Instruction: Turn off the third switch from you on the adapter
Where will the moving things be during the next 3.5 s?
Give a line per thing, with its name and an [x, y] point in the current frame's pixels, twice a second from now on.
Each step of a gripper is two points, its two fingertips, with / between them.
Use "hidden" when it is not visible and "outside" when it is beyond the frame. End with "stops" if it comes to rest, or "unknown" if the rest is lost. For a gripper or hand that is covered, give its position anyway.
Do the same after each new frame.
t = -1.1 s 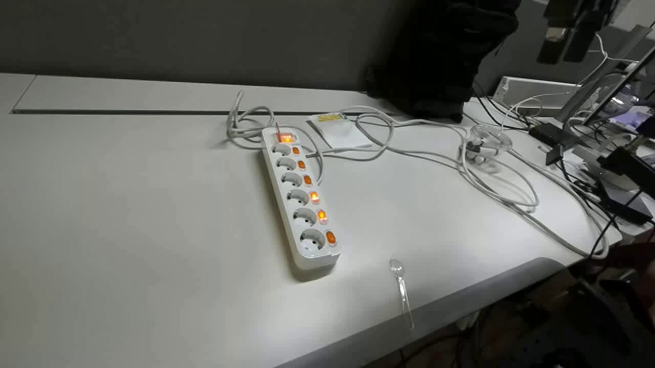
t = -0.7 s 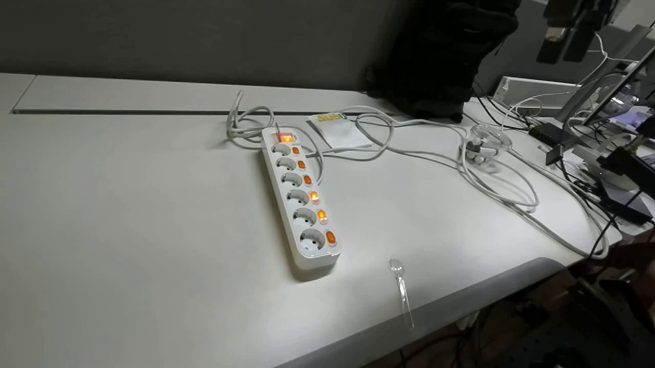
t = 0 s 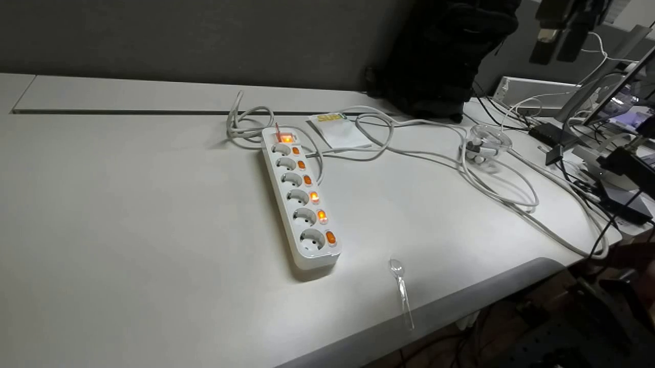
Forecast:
gripper: [538, 63]/[566, 60] [465, 104]/[498, 99] [405, 140]/[431, 135] [366, 166]/[370, 167] [357, 167]/[361, 168] [342, 175]/[346, 176] [326, 183]/[330, 184] [313, 190]/[317, 191]

